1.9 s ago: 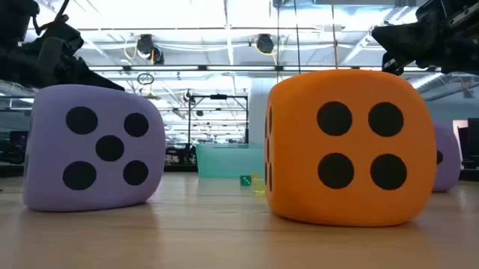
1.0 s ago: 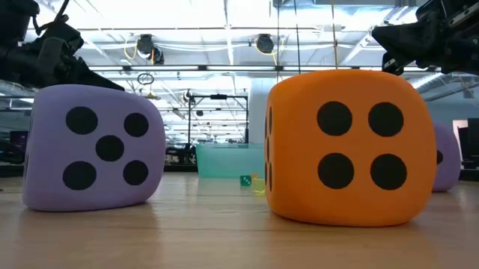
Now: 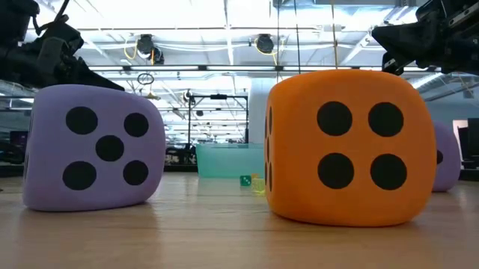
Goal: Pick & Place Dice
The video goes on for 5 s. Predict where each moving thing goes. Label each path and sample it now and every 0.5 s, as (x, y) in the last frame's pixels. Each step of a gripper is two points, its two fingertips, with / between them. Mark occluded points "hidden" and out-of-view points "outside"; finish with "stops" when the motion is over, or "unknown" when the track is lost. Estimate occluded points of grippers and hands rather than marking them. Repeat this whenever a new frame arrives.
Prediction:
robot's left gripper: (125, 91)/(124, 90) (125, 91)/(124, 90) (125, 89)/(125, 88) (127, 78)/(127, 76) (128, 63)/(128, 61) (128, 57)/(128, 56) (128, 60)/(128, 59) (128, 62)/(128, 61) (128, 68)/(129, 66) stops
robot's right gripper: (373, 52)/(372, 53) (373, 52)/(372, 53) (373, 49)/(373, 50) (373, 48)/(373, 48) (372, 48)/(372, 49) (360, 65)/(360, 65) (347, 55)/(344, 63) (345, 39)/(334, 56) (399, 46)/(373, 77) (414, 105)/(387, 115) (421, 129)/(397, 129)

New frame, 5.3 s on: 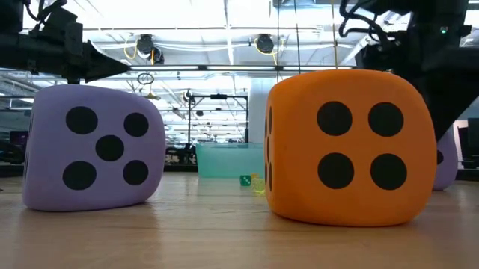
large purple foam die: (421, 155) (428, 156) (408, 142) (339, 64) (301, 33) hidden hidden hidden hidden hidden hidden
robot's right gripper: (428, 146)/(400, 142) (442, 160)/(400, 162) (414, 142)/(379, 153) (325, 49)/(309, 71) (292, 72)/(296, 78) (291, 130)/(291, 125) (288, 141)/(289, 139) (288, 139)/(288, 138) (285, 107)/(288, 108) (310, 9)/(309, 13) (343, 34)/(342, 35)

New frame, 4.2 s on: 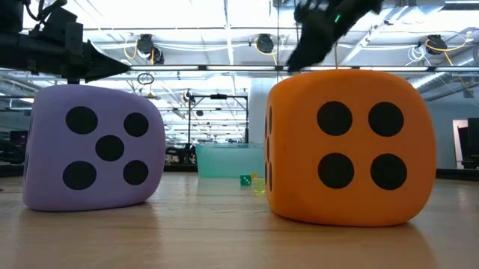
robot's left gripper: (128, 69)/(129, 68) (128, 69)/(129, 68) (128, 70)/(129, 68) (128, 71)/(129, 69) (131, 76)/(131, 75) (153, 53)/(154, 52) (127, 31)/(127, 29) (98, 53)/(98, 5) (112, 75)/(119, 23) (95, 132)/(89, 100) (109, 111)/(109, 72)
robot's right gripper: (288, 57)/(290, 65) (327, 5)/(326, 6) (351, 45)/(351, 45) (362, 51)/(362, 51) (356, 53)/(356, 53) (356, 64)/(356, 64) (356, 59)/(356, 59) stops

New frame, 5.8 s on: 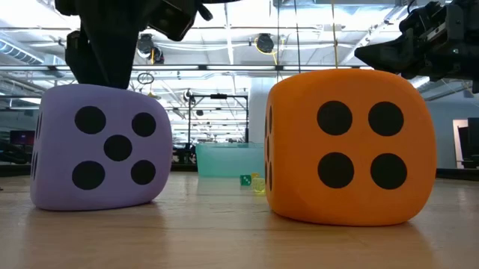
large purple foam die: (101, 147) (109, 146) (108, 146) (108, 146) (123, 148) (132, 149) stops
robot's left gripper: (102, 120)/(114, 92) (104, 138)/(107, 119) (95, 159)/(79, 149) (115, 142)/(105, 124) (144, 85)/(126, 33) (159, 78)/(103, 50) (179, 104)/(120, 87) (174, 145)/(112, 136) (166, 165)/(99, 158) (157, 177)/(84, 171) (145, 193)/(69, 192)

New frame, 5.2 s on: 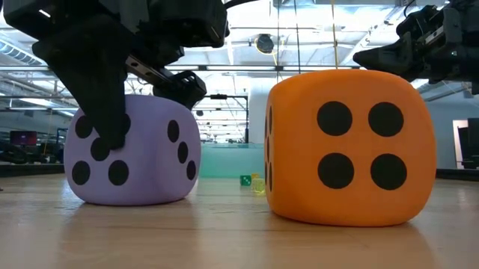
large purple foam die: (132, 150) (124, 149) (183, 84) (235, 95) (237, 123) (235, 127) (236, 126) (235, 127) (236, 128) (238, 126) (237, 122)
robot's left gripper: (148, 193)/(74, 193) (158, 155)/(103, 147) (206, 90)/(194, 83) (237, 96)/(243, 93) (241, 124)/(248, 121) (239, 125)/(243, 128) (241, 123)/(244, 127) (243, 123)/(245, 127) (245, 122)/(245, 127) (248, 115)/(248, 121) (243, 114)/(247, 114)
robot's right gripper: (355, 64)/(355, 64) (355, 64)/(355, 64) (355, 64)/(355, 64) (354, 69)/(354, 70) (353, 71)/(352, 71) (330, 91)/(330, 91) (274, 90)/(274, 90) (250, 95)/(250, 95) (240, 112)/(240, 112) (244, 121)/(244, 121) (245, 123)/(245, 123)

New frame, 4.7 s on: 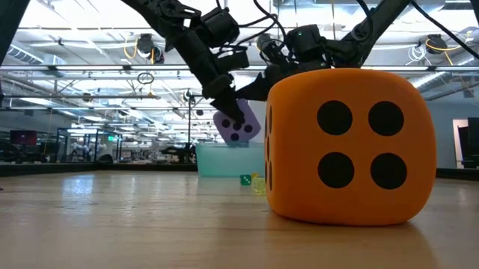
large purple foam die: (237, 123) (237, 121) (235, 120) (232, 114) (228, 113) (226, 114) (229, 115) (237, 111) stops
robot's left gripper: (246, 112)/(247, 117) (242, 115)/(248, 113) (241, 116)/(247, 113) (238, 105)/(245, 103) (236, 106)/(242, 105) (237, 106)/(242, 105) (243, 113)/(250, 110) (254, 112)/(261, 109) (255, 114)/(260, 110) stops
robot's right gripper: (245, 122)/(245, 122) (245, 124)/(245, 124) (249, 131)/(249, 131) (250, 132)/(250, 132) (254, 136)/(254, 136) (257, 141)/(257, 141) (258, 139)/(258, 139) (260, 115)/(260, 115) stops

